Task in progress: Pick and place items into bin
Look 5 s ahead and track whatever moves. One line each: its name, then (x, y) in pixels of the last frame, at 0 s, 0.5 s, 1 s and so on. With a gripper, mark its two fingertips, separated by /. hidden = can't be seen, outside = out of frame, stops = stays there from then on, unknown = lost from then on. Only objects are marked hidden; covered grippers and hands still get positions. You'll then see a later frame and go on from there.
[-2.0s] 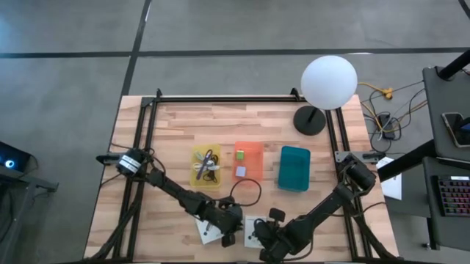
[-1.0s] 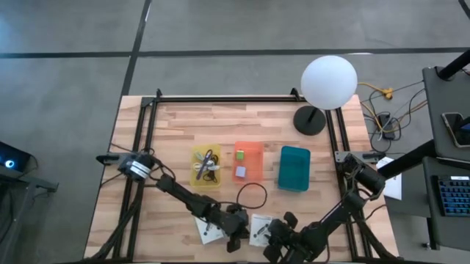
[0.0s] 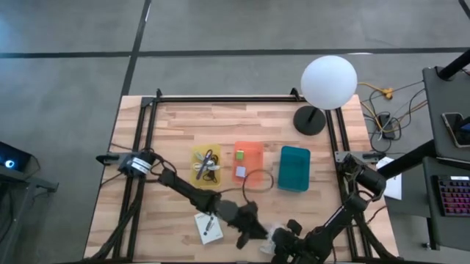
white booklet: (272, 239) (267, 237) (262, 235) (259, 233) (259, 233) (258, 232) (257, 232) (256, 232) (254, 231) (249, 230) (248, 226)
robot's left gripper: (267, 235)/(267, 238) (263, 235)/(263, 238) (260, 234)/(260, 237) (257, 233)/(257, 236) (249, 227)/(249, 229) (249, 226)/(250, 228) (244, 226)/(245, 228) (240, 226)/(241, 228) stops
robot's right gripper: (271, 243)/(273, 238) (271, 244)/(274, 239) (274, 242)/(276, 236) (264, 235)/(268, 227) (271, 240)/(276, 234) (267, 243)/(273, 240) (261, 238)/(267, 236) (261, 238)/(267, 235) (259, 236)/(265, 234) (252, 231)/(258, 229) (242, 226)/(248, 223)

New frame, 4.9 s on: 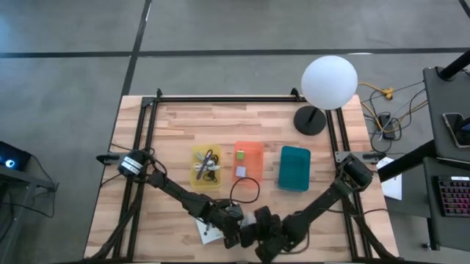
white booklet: (248, 227) (248, 225) (271, 227) (298, 169) (294, 168) stops
robot's left gripper: (236, 227)/(237, 230) (239, 226)/(240, 229) (243, 222)/(243, 225) (244, 214)/(245, 217) (243, 215)/(244, 217) (233, 210)/(234, 213) (202, 233)/(204, 236) (192, 237)/(194, 238) (192, 230)/(193, 231) (195, 232)/(196, 233) (199, 227)/(201, 228)
robot's right gripper: (244, 229)/(249, 226) (247, 232)/(252, 228) (269, 234)/(270, 233) (298, 175)/(300, 175) (289, 172)/(294, 173) (303, 174)/(310, 173) (248, 221)/(251, 215) (218, 233)/(220, 229) (217, 223)/(218, 220) (220, 223)/(221, 221) (216, 225)/(217, 222)

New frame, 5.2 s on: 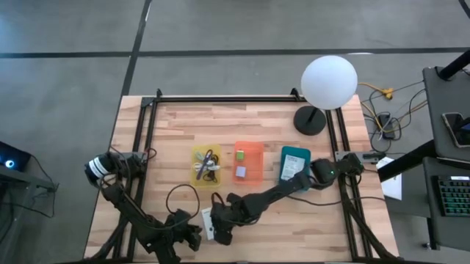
white booklet: (213, 223) (217, 224) (218, 224) (220, 224) (224, 225) (223, 226) (223, 226) (223, 226) (223, 225) (221, 223) (218, 223)
robot's left gripper: (200, 228)/(202, 229) (199, 226)/(201, 227) (205, 227)/(206, 227) (216, 226)/(217, 227) (217, 229)/(218, 231) (214, 235)/(215, 237) (221, 230)/(222, 232) (231, 229)/(232, 232) (234, 221)/(235, 224) (227, 218)/(227, 221) (213, 220)/(214, 223)
robot's right gripper: (223, 224)/(223, 222) (223, 224)/(224, 222) (229, 217)/(230, 215) (227, 220)/(229, 218) (232, 219)/(234, 216) (236, 219)/(236, 219) (234, 220)/(234, 220) (235, 225)/(235, 225) (237, 236)/(237, 236) (238, 231)/(238, 231) (234, 229)/(234, 229)

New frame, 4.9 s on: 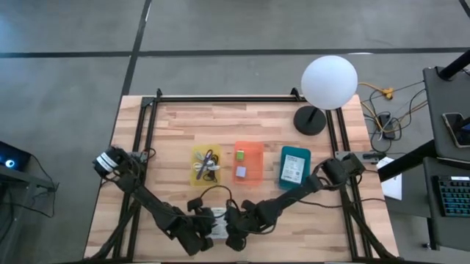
robot's left gripper: (217, 222)/(218, 224) (210, 221)/(211, 223) (211, 222)/(212, 224) (210, 222)/(211, 224) (209, 221)/(210, 224) (210, 221)/(211, 224) (210, 222)/(210, 224) (210, 222)/(211, 224) (208, 227)/(209, 229) (213, 228)/(214, 229) (215, 226)/(216, 228)
robot's right gripper: (234, 229)/(234, 229) (234, 228)/(234, 228) (234, 228)/(234, 228) (232, 226)/(232, 226) (232, 223)/(232, 223) (230, 210)/(230, 209) (232, 211)/(233, 210) (237, 213)/(237, 212) (232, 220)/(232, 219) (231, 222)/(232, 221) (234, 227)/(234, 226)

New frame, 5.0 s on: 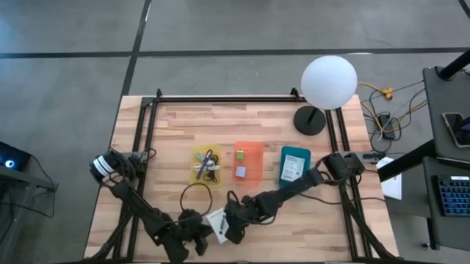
white booklet: (220, 226) (224, 229) (225, 229) (225, 229) (225, 229) (225, 229) (225, 229) (227, 228) (233, 224) (257, 208) (293, 171)
robot's left gripper: (215, 226)/(216, 228) (223, 221)/(225, 223) (224, 224)/(225, 226) (224, 224)/(225, 226) (224, 224)/(225, 226) (224, 224)/(225, 226) (224, 224)/(225, 226) (224, 225)/(225, 227) (222, 223)/(222, 225) (215, 217)/(216, 219) (210, 215)/(211, 217)
robot's right gripper: (234, 227)/(234, 226) (230, 228)/(230, 227) (234, 228)/(235, 227) (241, 223)/(241, 221) (237, 219)/(231, 213) (232, 220)/(223, 214) (230, 225)/(222, 218) (229, 223)/(226, 220) (242, 219)/(241, 218) (264, 214)/(266, 213) (297, 181)/(299, 181)

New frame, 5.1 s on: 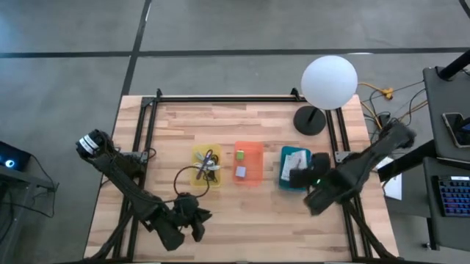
robot's left gripper: (210, 213)/(212, 215) (211, 209)/(212, 211) (211, 206)/(212, 208) (212, 204)/(213, 206) (212, 203)/(213, 205) (233, 188)/(233, 191) (208, 148)/(207, 150) (196, 143)/(196, 144) (194, 149)/(194, 151) (187, 157)/(186, 160) (194, 162)/(193, 163)
robot's right gripper: (301, 175)/(302, 175) (292, 176)/(293, 176) (291, 174)/(293, 175) (293, 177)/(297, 178) (307, 173)/(316, 171) (259, 189)/(261, 185) (280, 149)/(283, 146) (297, 148)/(300, 146) (310, 143)/(311, 140) (312, 144)/(312, 139) (314, 142)/(314, 138)

